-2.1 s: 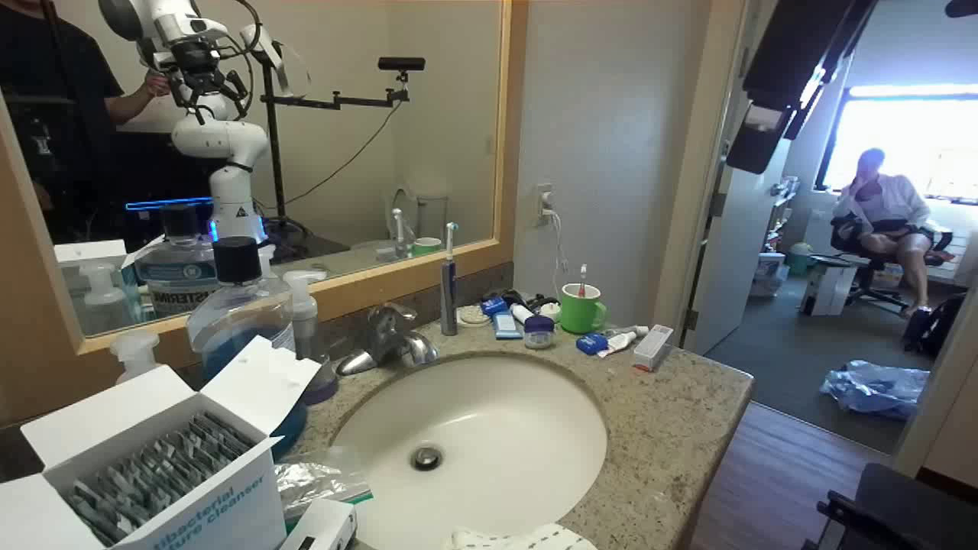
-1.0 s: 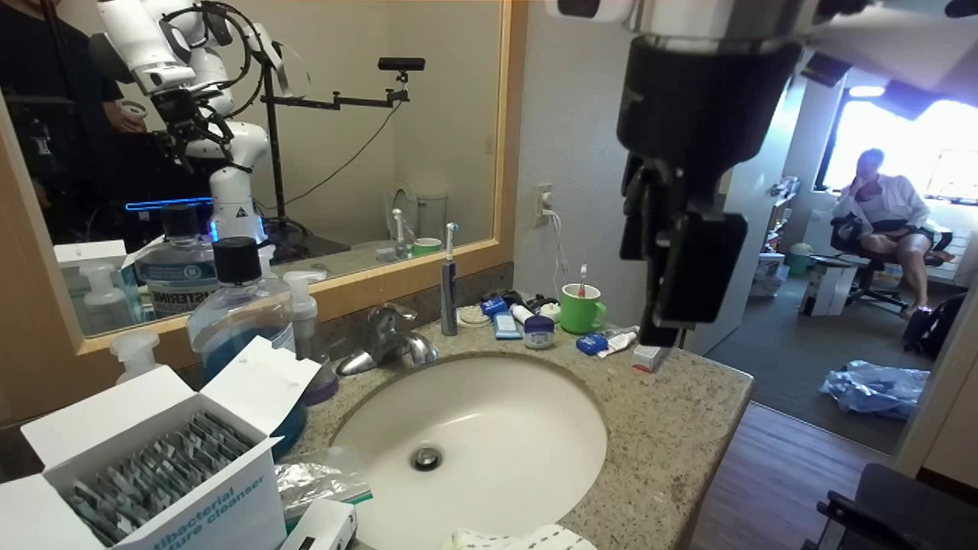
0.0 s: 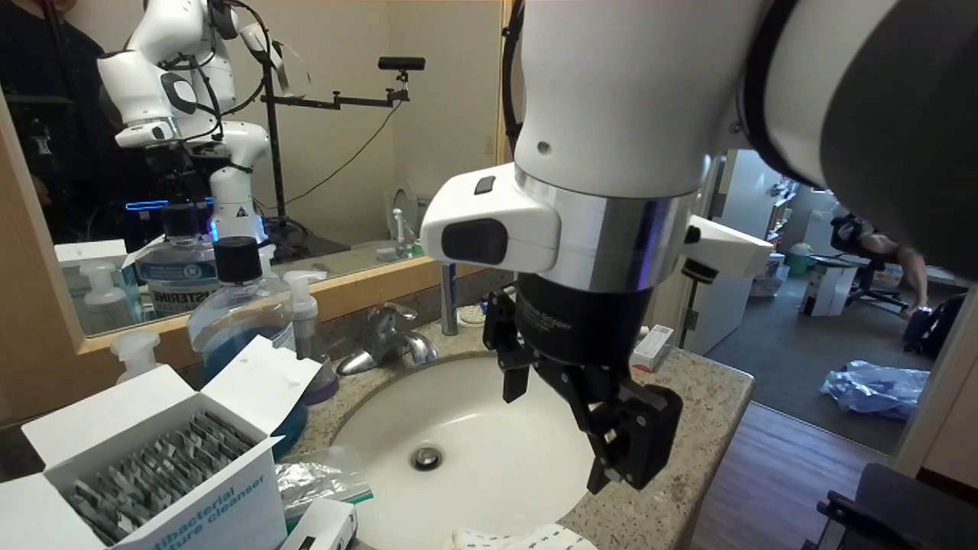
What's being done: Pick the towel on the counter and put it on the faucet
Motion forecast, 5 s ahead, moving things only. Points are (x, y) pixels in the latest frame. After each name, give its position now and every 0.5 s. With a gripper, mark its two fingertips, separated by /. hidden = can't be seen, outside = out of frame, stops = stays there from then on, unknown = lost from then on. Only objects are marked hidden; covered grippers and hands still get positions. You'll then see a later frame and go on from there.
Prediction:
gripper: (517, 398)/(596, 477) (517, 404)/(604, 472) (521, 466)/(619, 507) (523, 546)/outside outside (504, 542)/outside outside outside (514, 542)/(517, 544) (496, 502)/(503, 505) (483, 438)/(496, 444)

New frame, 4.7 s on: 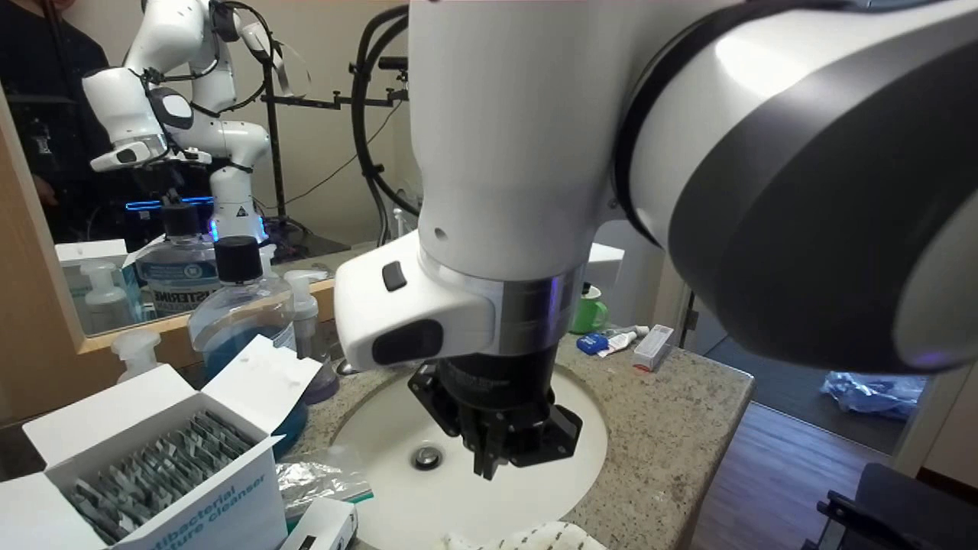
cream towel with dashed stripes: (524, 542) (524, 542) (524, 542) (524, 542) (523, 543) (518, 546) (527, 545) (509, 512) (481, 457) (470, 373) (472, 311)
gripper: (485, 468)/(491, 470) (481, 441)/(520, 459) (505, 491)/(599, 530) (522, 541)/outside outside outside outside (501, 433)/(508, 435) (483, 343)/(489, 346) (467, 226)/(473, 230) (471, 189)/(477, 192)

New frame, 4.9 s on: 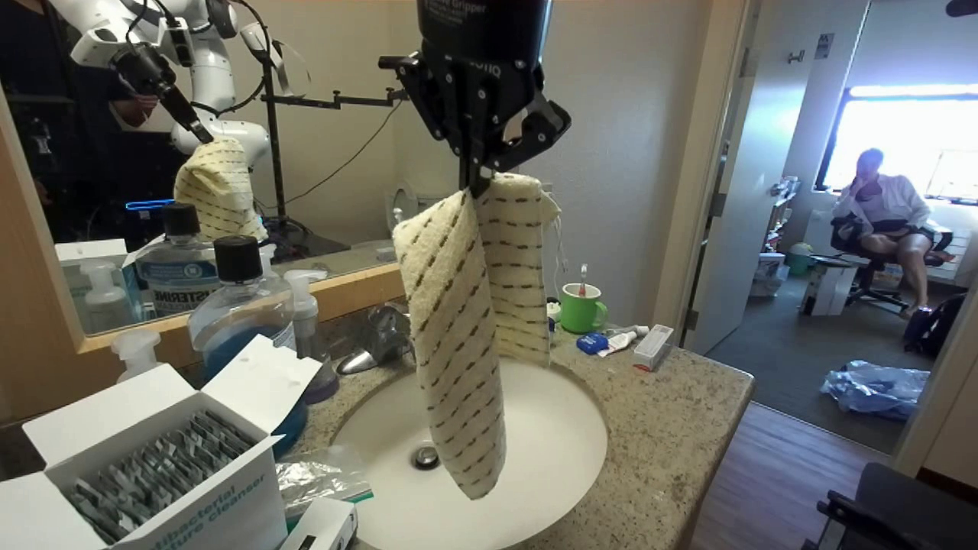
cream towel with dashed stripes: (472, 310) (471, 318) (460, 316) (419, 282) (385, 251) (377, 243) (378, 262) (381, 279) (390, 286) (398, 293) (404, 302)
gripper: (471, 188)/(477, 191) (472, 196)/(478, 199) (460, 196)/(464, 199) (411, 156)/(416, 159) (385, 123)/(388, 126) (378, 120)/(381, 123) (382, 151)/(385, 154) (385, 182)/(386, 184) (401, 188)/(402, 190) (420, 197)/(421, 199) (412, 238)/(413, 240)

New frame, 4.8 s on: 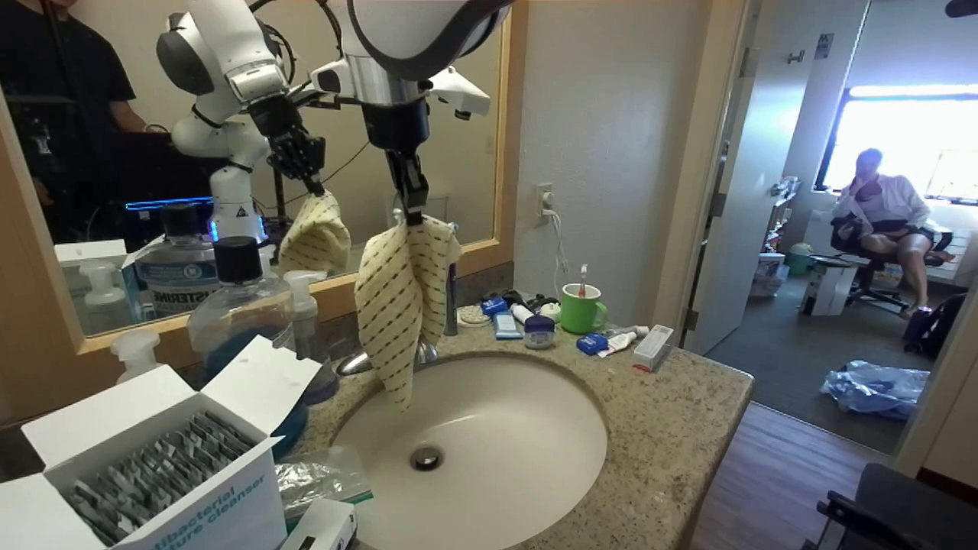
cream towel with dashed stripes: (403, 298) (405, 308) (406, 317) stops
gripper: (415, 222)/(416, 224) (412, 253)/(413, 254) (419, 267)/(420, 269) (426, 288)/(426, 290) (415, 277)/(417, 287) (388, 230)/(394, 258) (360, 179)/(368, 214) (343, 152)/(357, 190) (394, 128)/(413, 164) (406, 139)/(420, 174) (446, 162)/(434, 192)

